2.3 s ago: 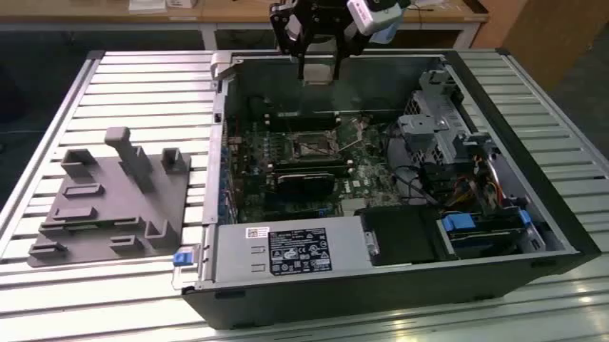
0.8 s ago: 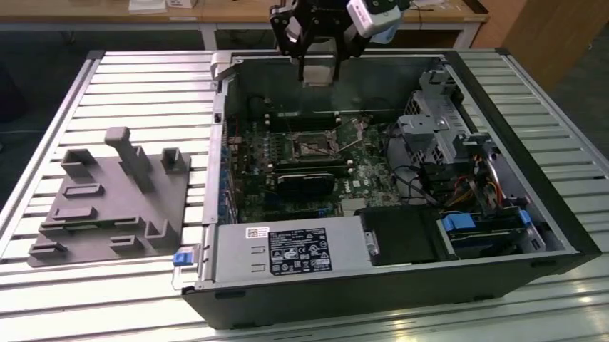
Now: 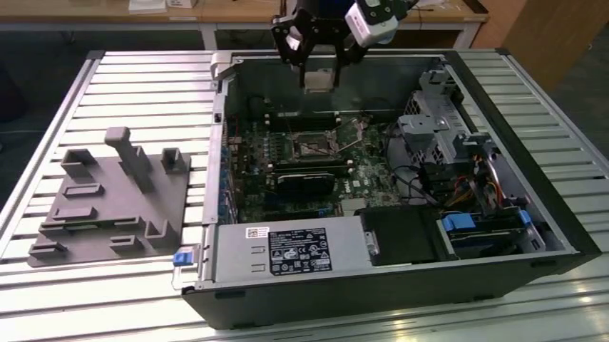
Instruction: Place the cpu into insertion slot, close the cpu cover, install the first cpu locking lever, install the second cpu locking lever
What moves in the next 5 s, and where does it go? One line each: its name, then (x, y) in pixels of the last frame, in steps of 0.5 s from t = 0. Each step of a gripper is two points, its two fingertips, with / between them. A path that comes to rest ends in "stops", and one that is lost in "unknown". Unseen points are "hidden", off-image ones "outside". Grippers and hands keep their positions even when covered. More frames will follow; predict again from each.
silver square CPU: (319, 82) (319, 86) (318, 91) (318, 95) (318, 99) (318, 102) (317, 105) (317, 107) stops
gripper: (333, 92)/(305, 93) (332, 96)/(305, 97) (332, 100)/(305, 101) (331, 104)/(305, 105) (331, 108)/(305, 109) (330, 111)/(305, 111) (330, 112)/(305, 113) (330, 114)/(305, 115) (331, 116)/(306, 115) stops

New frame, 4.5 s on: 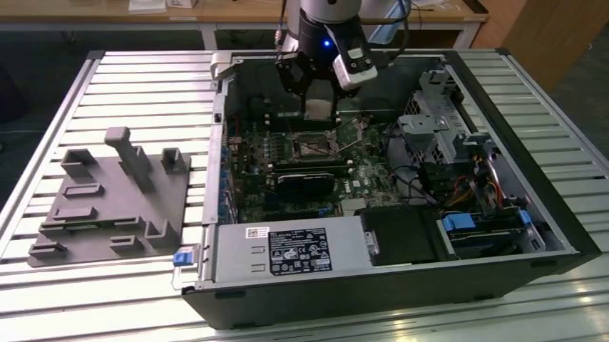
gripper: (331, 118)/(306, 116) (332, 120)/(307, 116) (332, 121)/(308, 116) (333, 124)/(309, 116) (333, 125)/(310, 116) (333, 126)/(312, 116) (333, 127)/(313, 116) (333, 129)/(314, 117) (332, 131)/(315, 118) stops

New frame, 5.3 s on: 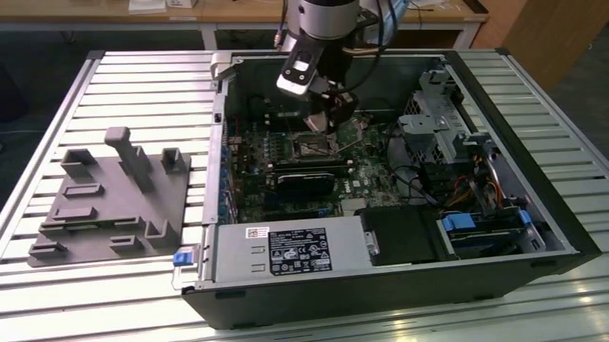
silver square CPU: (320, 122) (320, 124) (320, 126) (320, 127) (319, 129) (319, 130) (319, 131) (319, 133) stops
gripper: (331, 137)/(318, 121) (330, 139)/(319, 123) (329, 141)/(320, 124) (328, 143)/(321, 125) (326, 144)/(321, 127) (325, 144)/(320, 126) (324, 145)/(320, 128) (323, 148)/(319, 131) (323, 150)/(319, 133) stops

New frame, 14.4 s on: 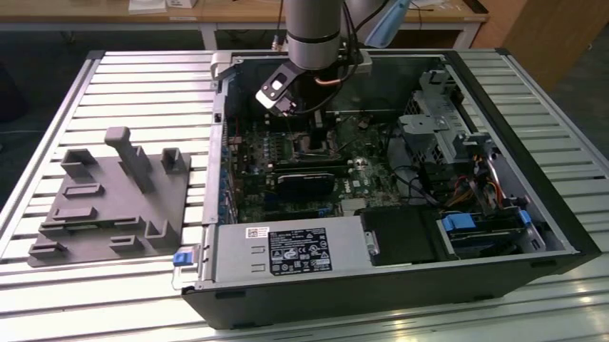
gripper: (316, 153)/(313, 136) (315, 150)/(314, 140) (315, 146)/(314, 144) (315, 145)/(315, 145) (315, 144)/(315, 144) (315, 140)/(315, 140) (316, 134)/(316, 134) (317, 130)/(317, 129) stops

